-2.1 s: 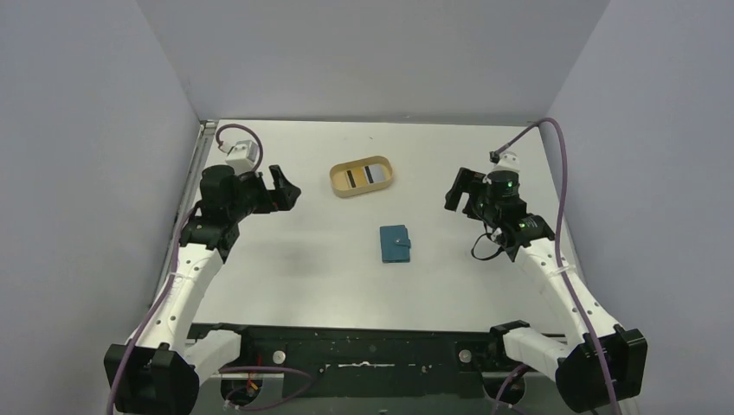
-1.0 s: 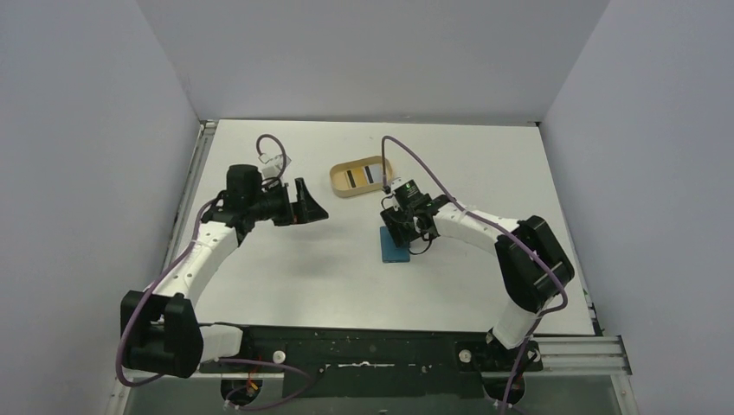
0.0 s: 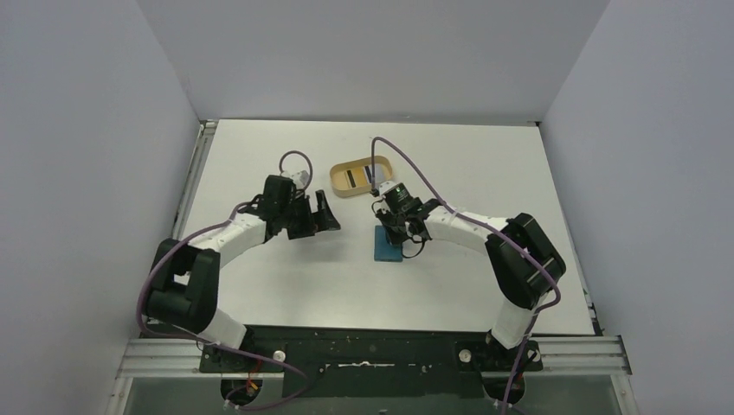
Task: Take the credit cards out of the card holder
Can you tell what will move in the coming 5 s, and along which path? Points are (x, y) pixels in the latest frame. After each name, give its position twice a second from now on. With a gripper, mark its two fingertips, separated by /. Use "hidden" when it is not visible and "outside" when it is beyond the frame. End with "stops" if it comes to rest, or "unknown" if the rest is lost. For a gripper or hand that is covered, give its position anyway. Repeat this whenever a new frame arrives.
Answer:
blue card holder: (389, 243) (378, 244) (374, 238) (370, 232) (369, 228) (363, 215) (356, 210) (349, 205) (344, 195) stops
robot's left gripper: (317, 232)/(340, 226) (354, 233)/(374, 226) (359, 237)/(372, 229) (374, 222)/(374, 222) (370, 215)/(370, 214) (365, 211)/(365, 211) (345, 202)/(345, 202) (338, 190)/(338, 190) (335, 178)/(335, 178) (328, 178)/(328, 178) (328, 178)/(328, 178)
robot's right gripper: (389, 240)/(389, 240) (375, 239)/(375, 238) (374, 228)/(375, 228) (375, 220)/(375, 220) (376, 214)/(376, 214) (384, 193)/(384, 193) (389, 191)/(404, 189) (365, 207)/(375, 208) (360, 201)/(366, 202) (357, 197)/(359, 199) (350, 198)/(351, 199)

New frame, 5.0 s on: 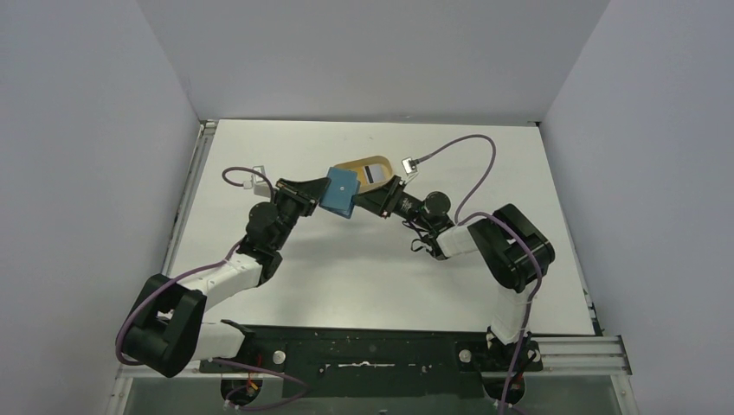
blue card holder: (339, 193) (338, 195) (336, 194) (336, 195) (335, 200) (356, 219) (382, 239) (396, 248) (403, 249) stops
robot's left gripper: (328, 178)/(328, 178) (325, 180)/(325, 180) (323, 180)/(323, 179) (324, 178)/(324, 178) (326, 181)/(328, 175) (334, 212)/(344, 196) (336, 238)/(354, 225) (352, 248)/(373, 237) (352, 248)/(376, 239) (363, 251)/(386, 242) (379, 248)/(393, 243)
robot's right gripper: (350, 198)/(351, 199) (349, 199)/(350, 200) (349, 202)/(350, 203) (344, 203)/(345, 204) (342, 203)/(342, 203) (359, 225)/(359, 225) (391, 245)/(391, 245) (402, 249)/(403, 249) (410, 251)/(411, 251) stops

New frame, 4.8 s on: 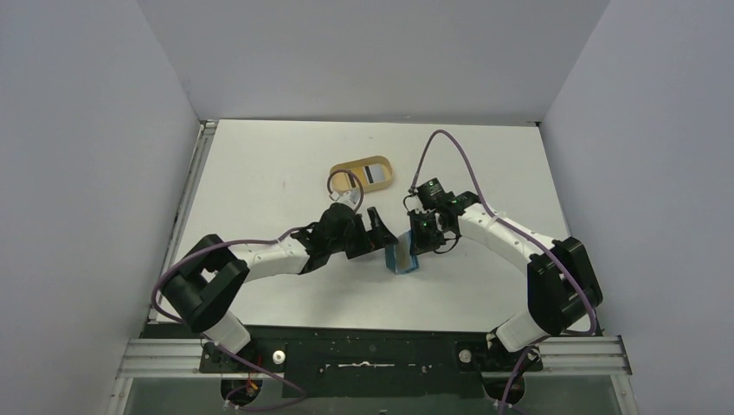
robot's left gripper: (375, 247)/(397, 239) (387, 251)/(387, 251) (384, 252)/(384, 252) (382, 254)/(382, 254) (380, 256)/(380, 256) stops
robot's right gripper: (413, 253)/(413, 253) (412, 256)/(412, 256) (403, 252)/(403, 252) (415, 258)/(415, 258) (419, 232)/(441, 234) (401, 241)/(417, 245) (398, 250)/(413, 254) (396, 254)/(411, 257) (386, 254)/(401, 257) (371, 247)/(383, 252) (371, 240)/(380, 246)

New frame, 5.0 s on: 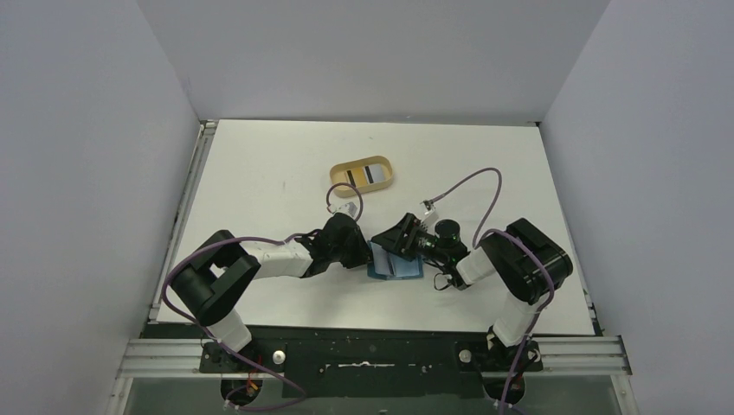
robot's left gripper: (376, 259)/(376, 259) (376, 259)/(377, 258) (371, 264)/(372, 263) (371, 265)/(371, 265) (373, 263)/(373, 263) (381, 254)/(381, 254) (381, 254)/(381, 254) (373, 261)/(373, 261) (373, 261)/(373, 261) (364, 260)/(373, 253) (358, 263)/(364, 252)
robot's right gripper: (372, 240)/(381, 246) (380, 256)/(394, 260) (379, 255)/(392, 258) (383, 253)/(399, 257) (380, 253)/(396, 256) (380, 254)/(396, 257) (382, 254)/(398, 258) (385, 251)/(403, 255) (372, 254)/(388, 260) (367, 249)/(381, 256) (367, 249)/(379, 256)

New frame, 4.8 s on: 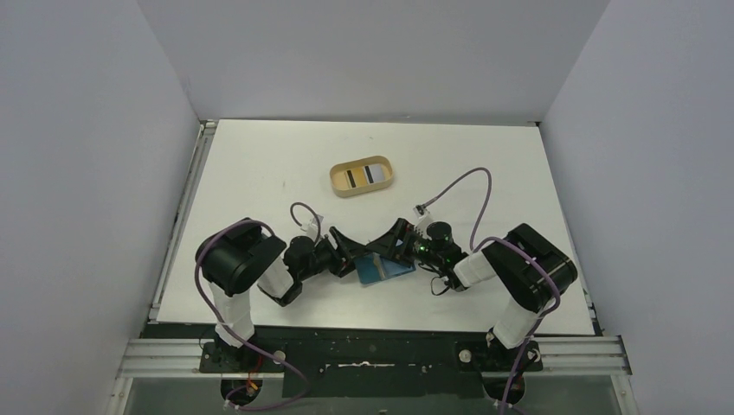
robot's left gripper: (365, 260)/(371, 250) (354, 266)/(360, 255) (359, 268)/(364, 261) (362, 266)/(362, 266) (364, 265)/(364, 265) (364, 263)/(364, 263) (363, 260)/(363, 260) stops
robot's right gripper: (367, 248)/(380, 255) (367, 249)/(380, 255) (369, 248)/(382, 255) (369, 248)/(382, 255) (371, 254)/(392, 258) (364, 251)/(380, 256) (361, 253)/(370, 260) (355, 263)/(364, 270) (364, 264)/(381, 268) (370, 260)/(393, 262) (372, 259)/(394, 261)

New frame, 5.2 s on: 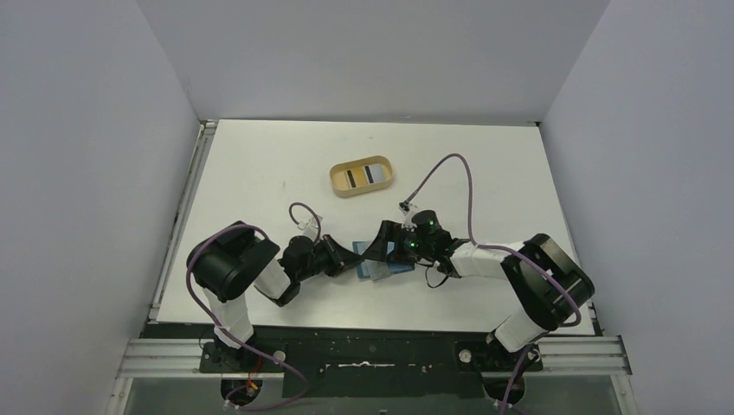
silver credit card: (377, 265) (376, 266) (381, 274) (383, 275) (382, 243) (380, 186) (373, 167) (373, 168) (375, 172) stops
robot's right gripper: (363, 258)/(382, 261) (363, 256)/(379, 260) (380, 267)/(386, 269) (390, 270)/(390, 270) (394, 259)/(394, 259) (390, 178)/(390, 178) (375, 161)/(375, 161) (374, 163)/(374, 163) (381, 165)/(382, 166) (377, 146)/(389, 147) (365, 211)/(376, 208)

